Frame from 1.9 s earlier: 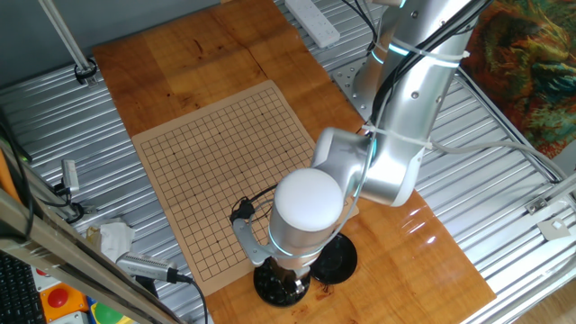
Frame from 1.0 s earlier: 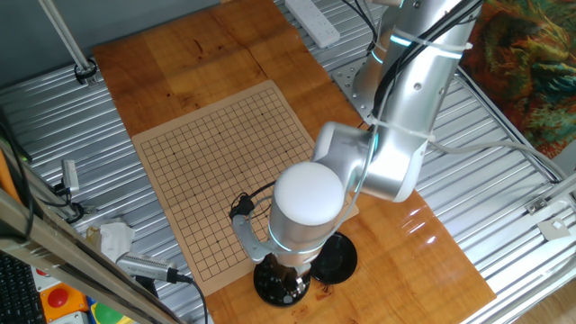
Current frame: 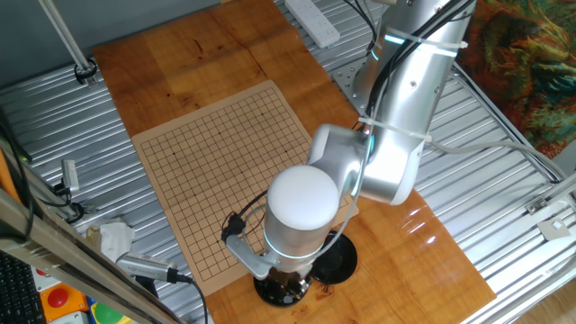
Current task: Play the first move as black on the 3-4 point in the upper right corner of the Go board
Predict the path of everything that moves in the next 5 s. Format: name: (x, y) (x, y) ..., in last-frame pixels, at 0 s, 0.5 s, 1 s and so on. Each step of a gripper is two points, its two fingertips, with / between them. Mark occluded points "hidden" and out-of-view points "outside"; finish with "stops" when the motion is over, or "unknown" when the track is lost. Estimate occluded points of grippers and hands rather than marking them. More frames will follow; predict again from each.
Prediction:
gripper: (287, 288)/(274, 277) (289, 293)/(275, 283) (289, 294)/(275, 284) (290, 295)/(275, 286) (289, 297)/(274, 287) (289, 297)/(275, 288) (286, 296)/(277, 291) stops

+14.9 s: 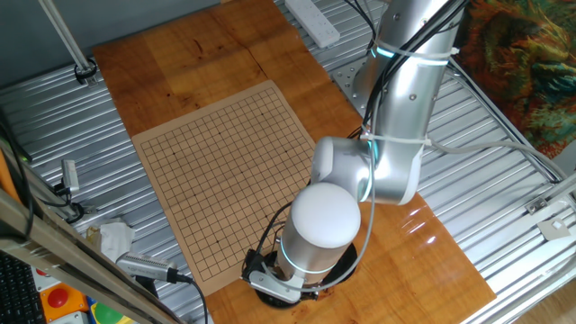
gripper: (290, 293)/(282, 290) (290, 292)/(282, 289) (290, 291)/(282, 288) (286, 287)/(278, 284) (281, 283)/(281, 283) (284, 285)/(278, 282) (286, 286)/(278, 283) stops

